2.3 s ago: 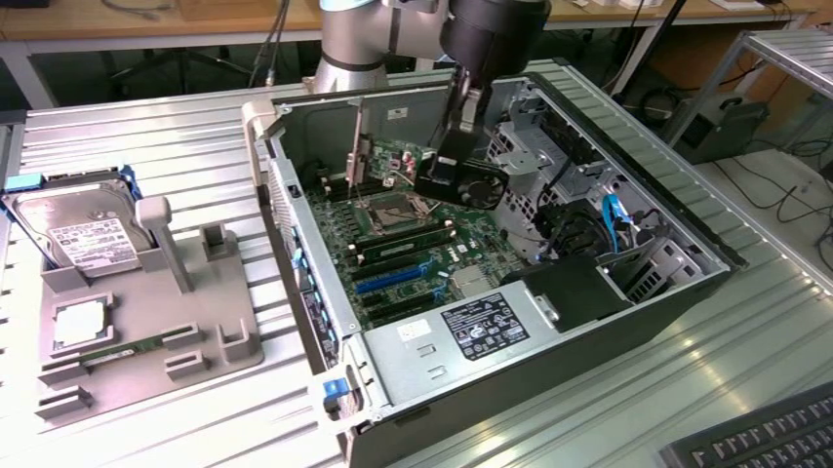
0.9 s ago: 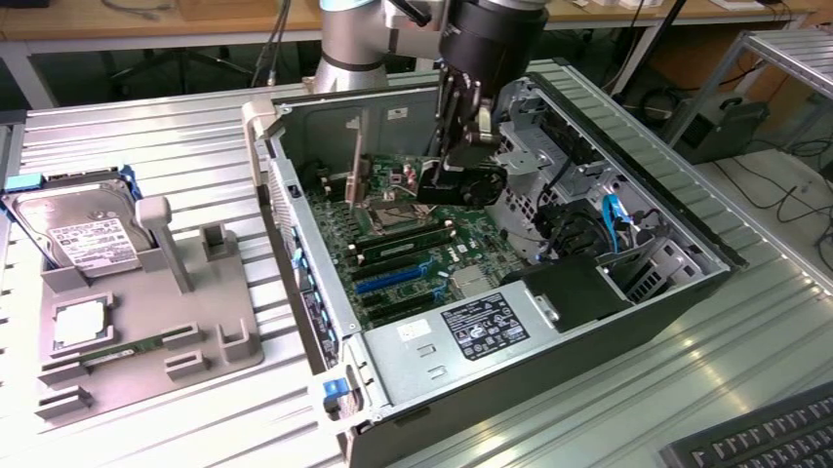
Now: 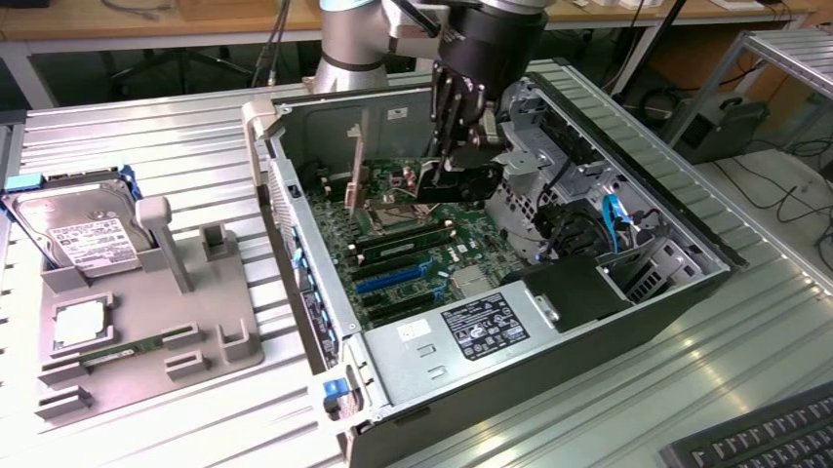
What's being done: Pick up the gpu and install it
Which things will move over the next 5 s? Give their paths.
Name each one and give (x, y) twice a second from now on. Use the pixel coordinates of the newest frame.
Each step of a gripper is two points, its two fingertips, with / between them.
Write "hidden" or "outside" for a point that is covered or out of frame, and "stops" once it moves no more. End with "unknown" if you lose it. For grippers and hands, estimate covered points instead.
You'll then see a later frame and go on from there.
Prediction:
graphics card with black fan: (424, 181) (421, 187) (417, 194) (413, 200) (412, 205) (410, 212) (408, 217) (406, 222) (404, 227) (402, 232) (399, 237)
gripper: (440, 171)/(445, 182) (438, 172)/(442, 183) (435, 180)/(440, 191) (428, 190)/(432, 201) (425, 196)/(430, 207) (422, 202)/(428, 213) (419, 207)/(425, 218) (418, 211)/(424, 222) (417, 215)/(423, 226) (413, 220)/(420, 231) (407, 227)/(413, 237)

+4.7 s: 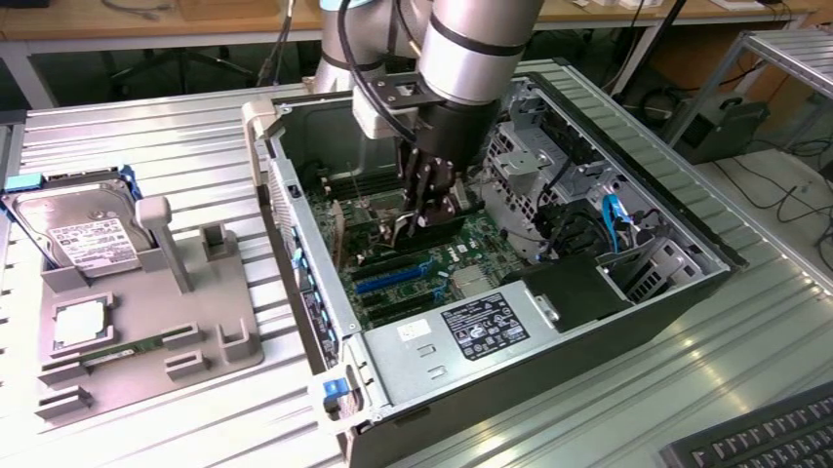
graphics card with black fan: (401, 234) (398, 240) (396, 246) (394, 251) (393, 254) (393, 256) (393, 257) stops
gripper: (411, 223)/(417, 234) (405, 229)/(412, 239) (406, 234)/(412, 245) (403, 242)/(409, 253) (401, 244)/(407, 255) (400, 247)/(406, 258) (399, 250)/(405, 261) stops

